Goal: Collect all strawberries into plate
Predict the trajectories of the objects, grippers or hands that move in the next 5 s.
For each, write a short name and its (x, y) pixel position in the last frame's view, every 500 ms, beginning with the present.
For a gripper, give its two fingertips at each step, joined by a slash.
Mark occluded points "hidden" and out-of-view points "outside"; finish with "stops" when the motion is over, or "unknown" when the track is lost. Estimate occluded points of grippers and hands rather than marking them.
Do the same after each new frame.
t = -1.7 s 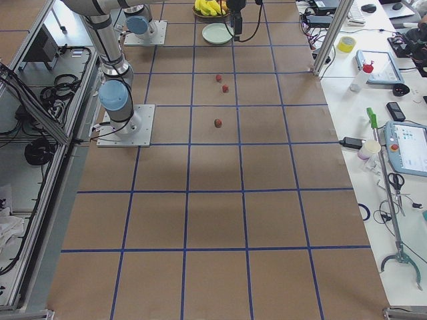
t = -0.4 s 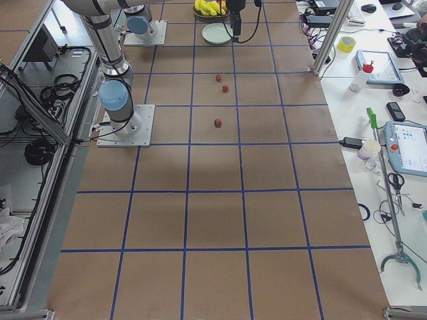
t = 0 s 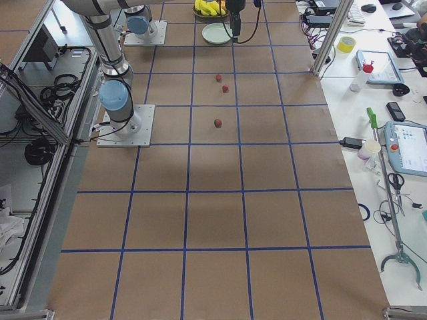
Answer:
red strawberry: (219, 78) (219, 78) (219, 78) (219, 78) (219, 78) (220, 76) (221, 73) (222, 68) (222, 63) hidden hidden
robot's left gripper: outside outside outside outside outside outside outside outside outside outside outside/(226, 2)
robot's right gripper: (233, 29)/(235, 41) (232, 29)/(234, 42) (231, 36)/(232, 48) (224, 61)/(226, 72) (218, 72)/(218, 83) (217, 77)/(218, 82) (220, 68)/(220, 73) (220, 56)/(220, 61) (220, 53)/(220, 62) (228, 65)/(229, 76) (225, 80)/(225, 90)

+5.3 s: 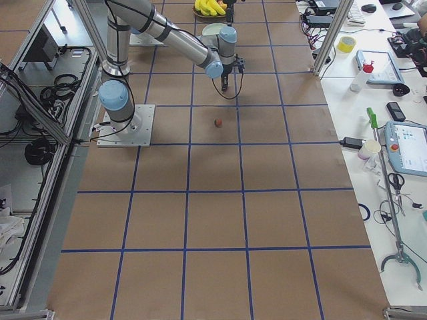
red strawberry: (225, 88) (229, 82) (227, 76) (225, 70) (225, 70) (224, 69) (224, 69) (224, 69) (222, 65) (220, 60) (218, 57)
robot's left gripper: (230, 20)/(229, 26) (228, 42)/(226, 48) (223, 53)/(221, 59) (218, 58)/(216, 62) (222, 58)/(220, 62) (223, 58)/(221, 62) (222, 61)/(221, 64) (222, 61)/(221, 63) (228, 48)/(227, 51) (229, 28)/(228, 31) (224, 24)/(223, 26)
robot's right gripper: (223, 86)/(224, 91) (227, 81)/(227, 86) (226, 71)/(225, 75) (224, 68)/(223, 73) (223, 68)/(222, 72) (223, 67)/(222, 72) (223, 67)/(222, 72) (223, 67)/(222, 72) (222, 66)/(221, 71) (217, 59)/(216, 63) (216, 54)/(215, 62)

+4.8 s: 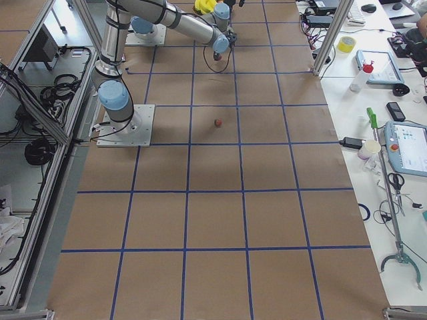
red strawberry: (218, 123) (218, 123) (218, 123) (218, 123) (218, 123) (220, 118) (222, 109) (224, 101) hidden hidden hidden
robot's left gripper: (226, 24)/(225, 26) (224, 24)/(222, 27) (227, 23)/(226, 29) (224, 36)/(227, 44) (213, 51)/(217, 59) (212, 56)/(216, 63) (215, 56)/(219, 63) (215, 57)/(218, 62) (216, 59)/(217, 62) (220, 52)/(221, 55) (224, 33)/(225, 36)
robot's right gripper: (217, 56)/(216, 60) (218, 53)/(216, 64) (227, 67)/(226, 78) (226, 91)/(226, 104) (219, 112)/(221, 125) (216, 118)/(218, 129) (219, 120)/(220, 125) (224, 98)/(224, 103) (218, 73)/(217, 77) (217, 67)/(216, 71) (215, 62)/(215, 67)

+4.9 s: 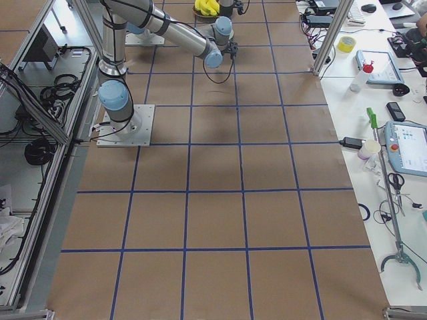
robot's left gripper: (224, 36)/(225, 39) (223, 25)/(223, 28) (220, 26)/(220, 29) (221, 27)/(221, 31) (225, 33)/(224, 38) (223, 46)/(219, 50) (222, 53)/(218, 56) (222, 55)/(217, 60) (224, 57)/(219, 61) (222, 58)/(220, 61) (227, 48)/(224, 50)
robot's right gripper: (216, 63)/(215, 68) (215, 58)/(215, 63) (219, 47)/(218, 59) (222, 34)/(223, 45) (227, 30)/(228, 41) (234, 31)/(236, 43) (236, 30)/(238, 42) (235, 29)/(237, 42) stops

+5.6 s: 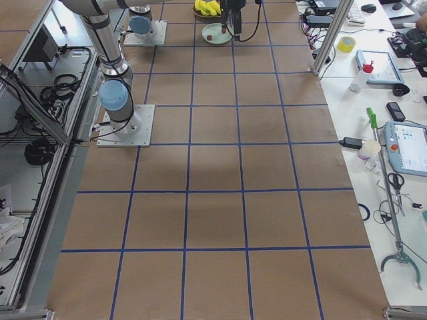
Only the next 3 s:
robot's left gripper: (226, 26)/(224, 29) (220, 28)/(219, 32) (226, 14)/(224, 20) outside outside outside outside

